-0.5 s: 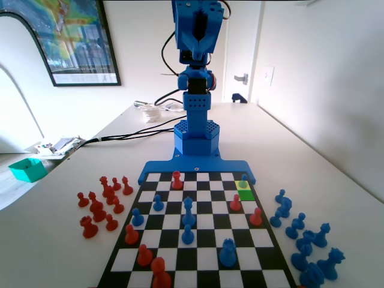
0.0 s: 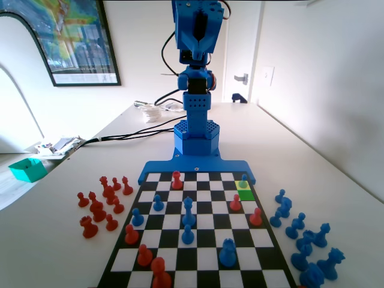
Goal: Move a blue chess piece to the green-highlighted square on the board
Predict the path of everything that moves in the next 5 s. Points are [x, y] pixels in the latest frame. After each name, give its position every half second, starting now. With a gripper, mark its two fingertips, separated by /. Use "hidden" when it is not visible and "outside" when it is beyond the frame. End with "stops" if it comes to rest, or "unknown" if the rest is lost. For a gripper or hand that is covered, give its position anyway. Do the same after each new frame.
gripper: [193, 73]/[193, 73] [193, 73]/[193, 73] [201, 57]/[201, 57] [223, 96]/[223, 96] [242, 145]/[243, 145] [241, 169]/[250, 168] [241, 180]/[249, 179] [240, 187]/[249, 186] [243, 190]/[252, 189] [241, 191]/[249, 190] [239, 192]/[246, 191]

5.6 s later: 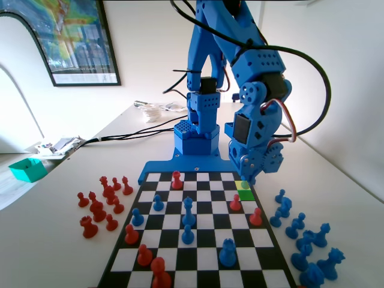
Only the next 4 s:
blue pawn: [246, 182] [248, 187] [247, 191] stops
gripper: [242, 194]/[244, 194] [244, 199]/[245, 199] [243, 203]/[244, 203] [240, 202]/[253, 200] [246, 182]/[256, 181] [236, 118]/[236, 118] [208, 78]/[208, 78] [200, 80]/[200, 80] [195, 78]/[195, 78]

